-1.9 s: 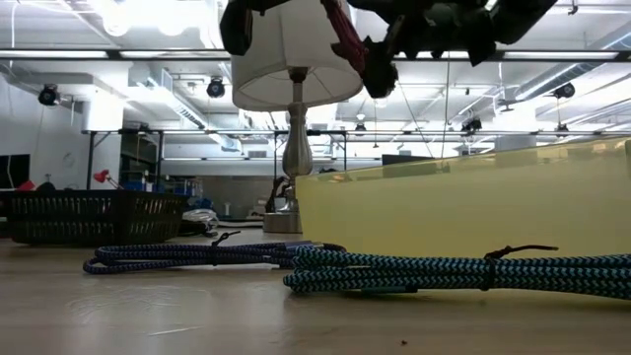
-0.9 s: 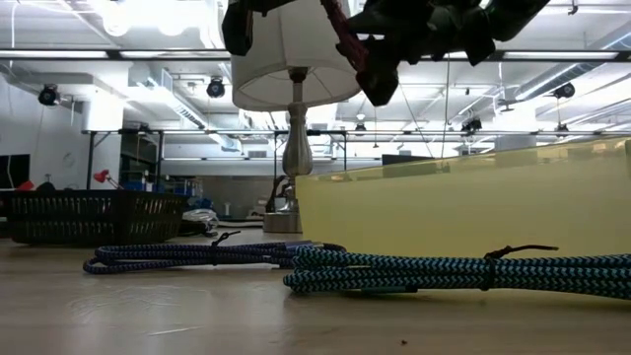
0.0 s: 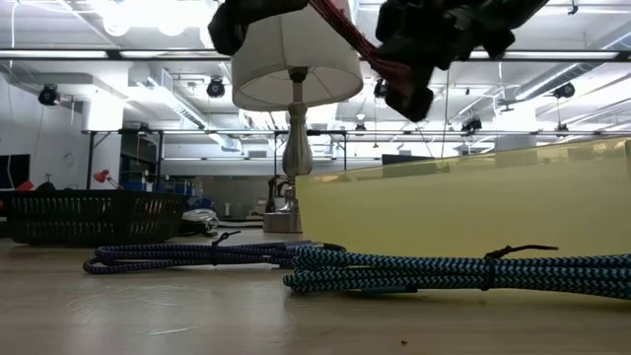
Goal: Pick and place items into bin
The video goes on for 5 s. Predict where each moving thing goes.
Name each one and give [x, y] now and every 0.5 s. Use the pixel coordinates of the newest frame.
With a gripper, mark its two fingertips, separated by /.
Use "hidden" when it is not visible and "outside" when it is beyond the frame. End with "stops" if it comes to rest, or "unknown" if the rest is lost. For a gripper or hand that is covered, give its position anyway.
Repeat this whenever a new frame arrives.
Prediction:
red cable bundle: [360, 41] [430, 114] [467, 136] hidden hidden hidden hidden hidden hidden hidden hidden
purple braided cable bundle: [213, 256] [213, 256] [213, 256] [213, 256] [213, 256] [213, 256] [213, 256] [213, 256] [222, 254] [234, 226] [256, 143]
robot's left gripper: outside [286, 6]/outside [291, 20]/outside [289, 25]/[293, 0] [271, 103]/[268, 81] [225, 204]/[211, 178] [204, 234]/[186, 217] [184, 264]/[163, 252] [175, 288]/[166, 287] [168, 264]/[167, 264] [223, 149]/[223, 149]
robot's right gripper: [374, 63]/[374, 66] [452, 120]/[453, 122] [500, 140]/[500, 142] [489, 142]/[492, 156] [484, 141]/[487, 156] [474, 147]/[479, 160] [474, 147]/[478, 159] [474, 147]/[478, 159] [473, 147]/[476, 157] [467, 145]/[470, 154] [389, 77]/[390, 93]

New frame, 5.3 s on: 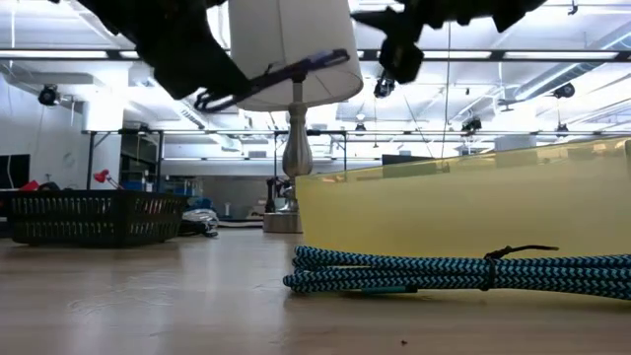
purple braided cable bundle: [272, 79] [289, 35] [300, 21] [304, 20] [312, 25] [346, 54] [379, 82] [409, 109] [427, 165] [432, 227] [432, 227]
robot's left gripper: [246, 87]/[245, 87] [265, 45]/[265, 44] [278, 28]/[278, 28] [283, 33]/[283, 32] [285, 32]/[285, 32] [286, 36]/[287, 30] [283, 44]/[287, 26] [283, 46]/[286, 28] [282, 47]/[285, 30] stops
robot's right gripper: outside/[350, 15] outside/[339, 17] outside/[339, 20] outside/[339, 20] outside/[340, 10] [341, 1]/[341, 1] [370, 29]/[370, 29] [427, 80]/[427, 80] [427, 84]/[427, 96] outside/[398, 24] outside

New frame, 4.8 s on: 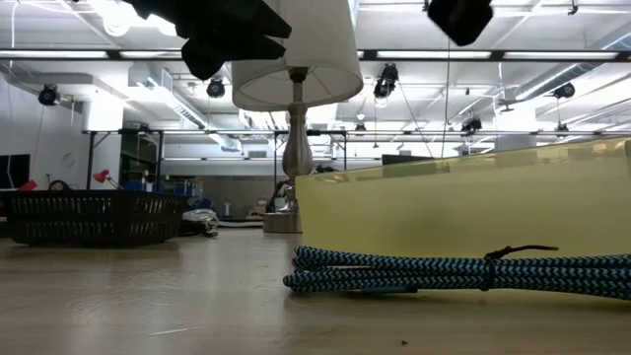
teal braided cable bundle: [471, 273] [471, 273] [471, 273] [472, 273] [474, 273] [487, 275] [508, 277] [498, 238] [473, 136] [409, 51] [411, 68]
robot's right gripper: outside outside [536, 58]/[455, 118] [556, 243]/[480, 251] [537, 264]/[484, 262] [604, 286]/[549, 280] [579, 283]/[576, 282] [579, 251]/[576, 251] [548, 158]/[546, 159] [449, 68]/[448, 69] [434, 74]/[434, 74]

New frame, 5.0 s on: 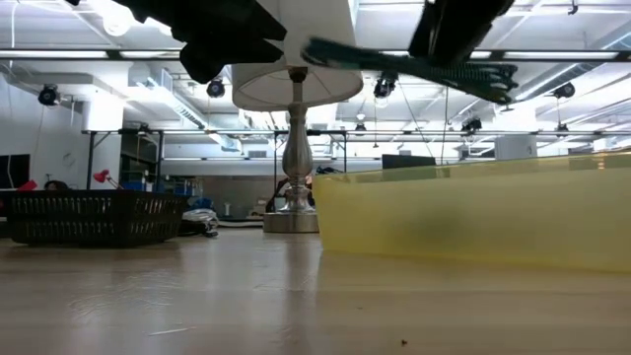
teal braided cable bundle: [411, 68] [453, 154] [483, 235] [483, 238] stops
coiled black cable: [187, 228] [187, 228] [187, 228] [187, 228] [187, 228] [187, 228] [187, 227] [183, 222] [177, 201] [175, 173] [185, 133]
robot's left gripper: [278, 53]/[281, 35] [273, 64]/[275, 48] [267, 72]/[269, 58] [203, 112]/[206, 106] [168, 151]/[176, 148] [157, 204]/[162, 207] [162, 228]/[166, 231] [165, 228]/[165, 229] [159, 207]/[159, 207] [166, 168]/[167, 168] [173, 132]/[173, 132]
robot's right gripper: [434, 74]/[434, 74] [459, 132]/[459, 132] [489, 160]/[495, 167] [479, 160]/[486, 167] [463, 162]/[470, 165] stops

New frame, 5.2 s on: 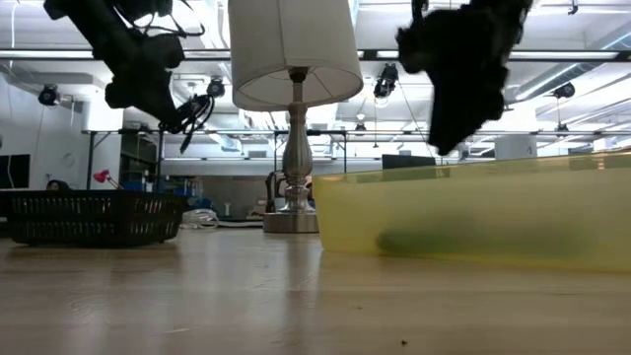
coiled black cable: [189, 117] [211, 84] [246, 81] [280, 78] [288, 75] [289, 79] [299, 88] [373, 99] [429, 110] [441, 179] [446, 223]
robot's left gripper: [178, 119]/[178, 119] [201, 92]/[201, 92] [240, 85]/[240, 85] [269, 90]/[269, 90] [277, 85]/[277, 85] [277, 85]/[277, 85] [276, 87]/[278, 83] [241, 97]/[242, 82] [218, 94]/[217, 74] [208, 97]/[204, 75] [90, 109]/[73, 78]
robot's right gripper: [433, 149]/[441, 157] [304, 17]/[313, 44] [293, 28]/[310, 59] [290, 34]/[314, 74] [293, 42]/[313, 74] [296, 50]/[308, 70] [301, 56]/[302, 57] [372, 78]/[372, 79] [432, 75]/[433, 76] [456, 100]/[461, 116] [458, 108]/[464, 125]

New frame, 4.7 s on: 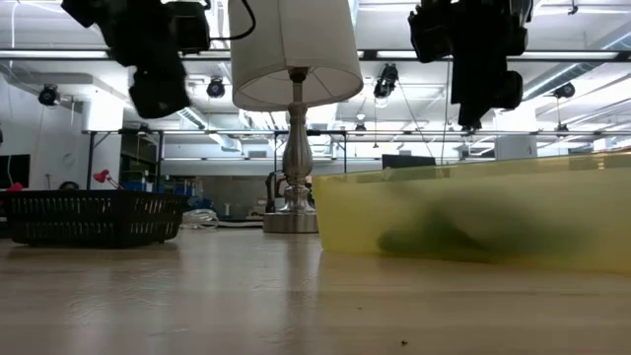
green and white box: hidden hidden hidden hidden hidden hidden hidden hidden [29, 129] [80, 135] [105, 174]
robot's left gripper: [189, 101]/[185, 77] outside outside outside outside outside outside outside outside [38, 131]/[38, 131] [71, 175]/[71, 175]
robot's right gripper: [458, 107]/[464, 125] [458, 109]/[463, 125] [452, 113]/[458, 127] [448, 115]/[454, 128] [449, 115]/[454, 127] [446, 116]/[451, 127] stops

